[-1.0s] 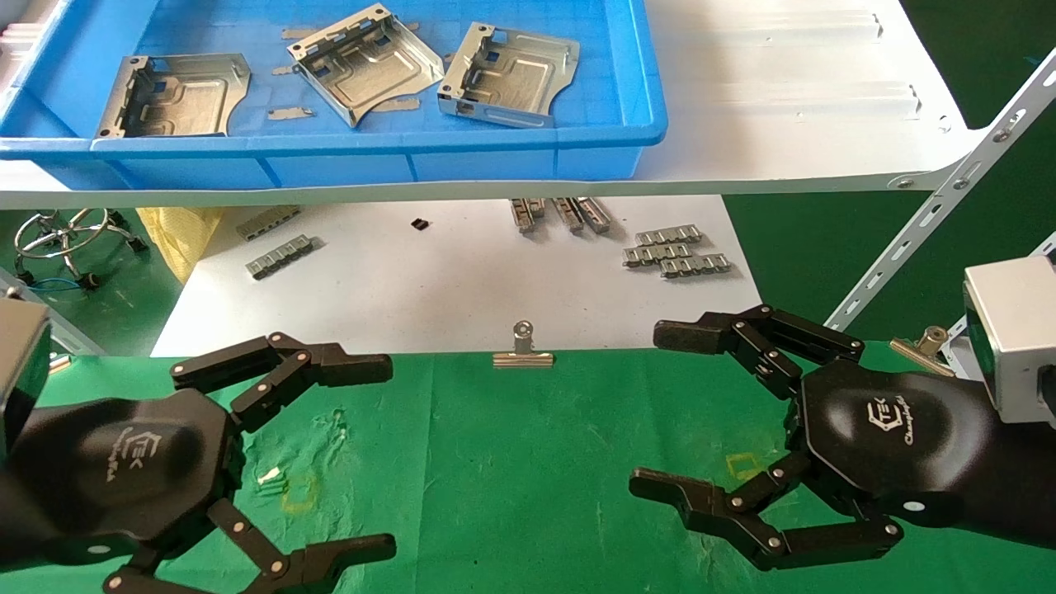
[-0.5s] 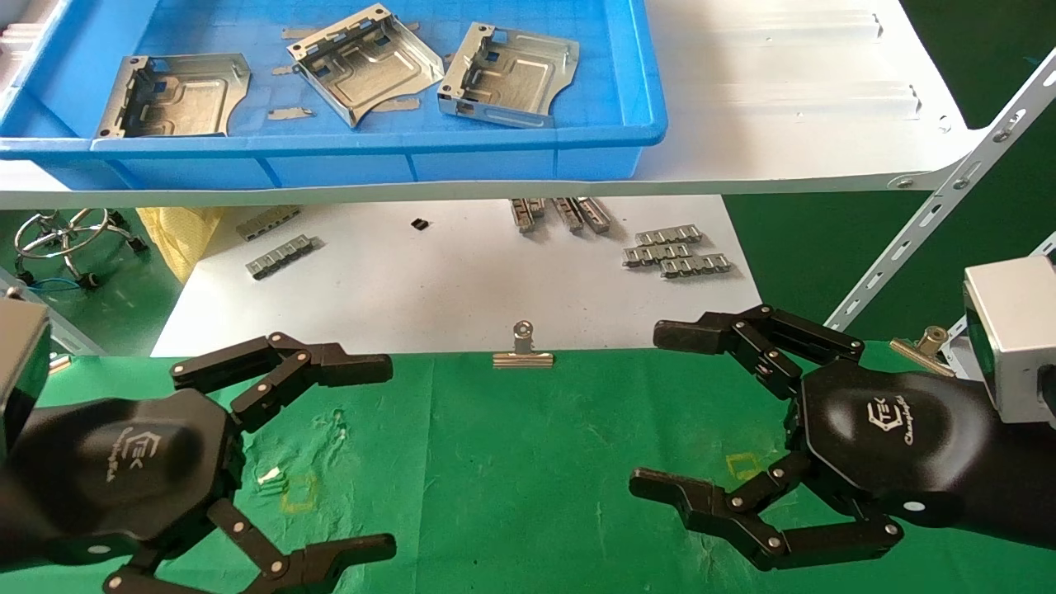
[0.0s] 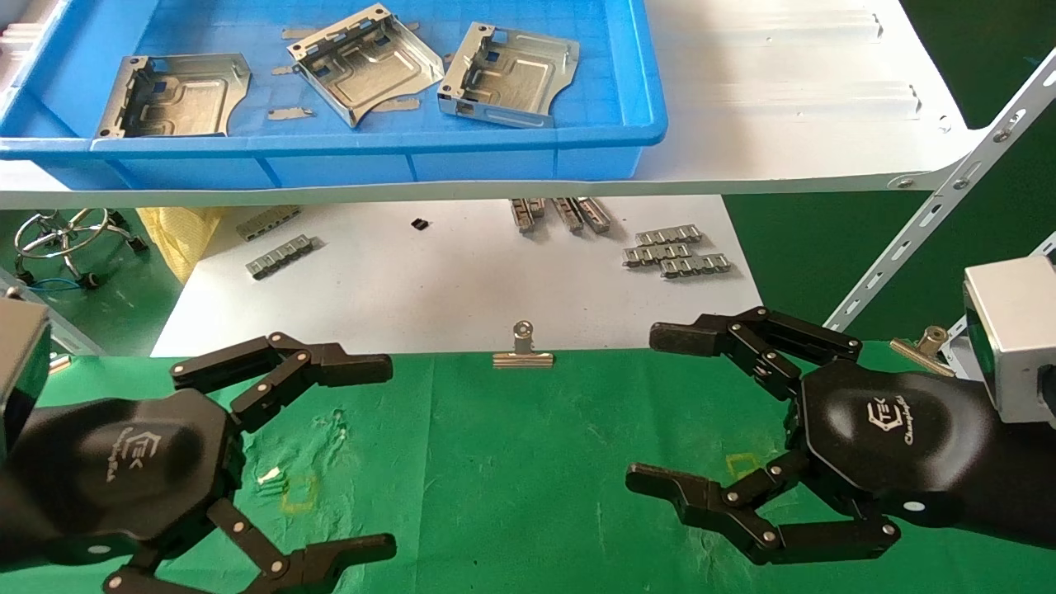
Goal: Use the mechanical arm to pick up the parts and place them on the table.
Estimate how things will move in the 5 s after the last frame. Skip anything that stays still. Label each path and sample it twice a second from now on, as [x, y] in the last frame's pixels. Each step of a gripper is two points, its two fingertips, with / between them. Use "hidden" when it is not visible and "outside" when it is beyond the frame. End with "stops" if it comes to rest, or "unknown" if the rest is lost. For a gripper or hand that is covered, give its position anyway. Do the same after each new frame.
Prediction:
stamped metal bracket: [368, 64] [368, 64] [368, 64] [368, 64] [368, 64] [368, 64] [368, 64] [366, 64] [379, 38] [405, 60] [406, 197]
robot's left gripper: [388, 528]/[387, 383] [388, 528]/[387, 383] [388, 527]/[387, 382] [375, 306]/[352, 198] [382, 58]/outside [360, 27]/outside [358, 49]/[308, 8] [351, 49]/[322, 24] [350, 17]/[340, 7] [389, 13]/[383, 2] [399, 122]/[396, 107]
robot's right gripper: [690, 461]/[698, 350] [680, 444]/[687, 359] [670, 416]/[674, 379] [669, 401]/[670, 392] [669, 399]/[670, 394] [669, 399]/[670, 393] [670, 409]/[672, 385] [675, 434]/[682, 366] [688, 457]/[696, 352] stops

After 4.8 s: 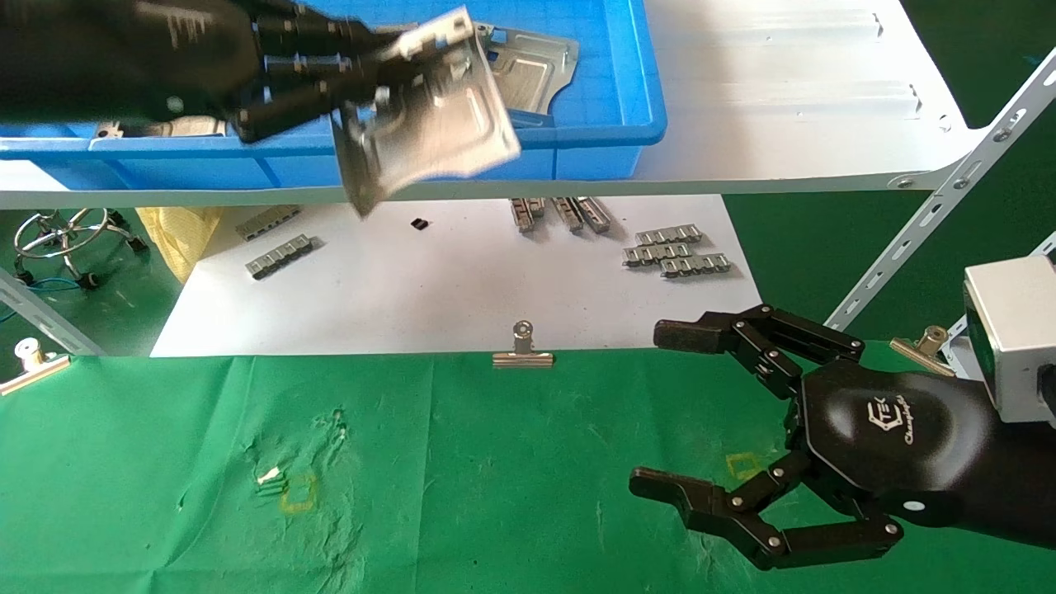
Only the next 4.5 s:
stamped metal bracket: [422, 109] [381, 330] [329, 428] [297, 487] stops
robot's left gripper: [402, 66]/[398, 52] [391, 282]/[391, 267] [330, 417]/[331, 404] [304, 442]/[306, 431] [302, 440]/[304, 422] [304, 425]/[298, 382] [305, 435]/[293, 366] [333, 430]/[317, 348] [358, 431]/[342, 339] [375, 457]/[365, 346]

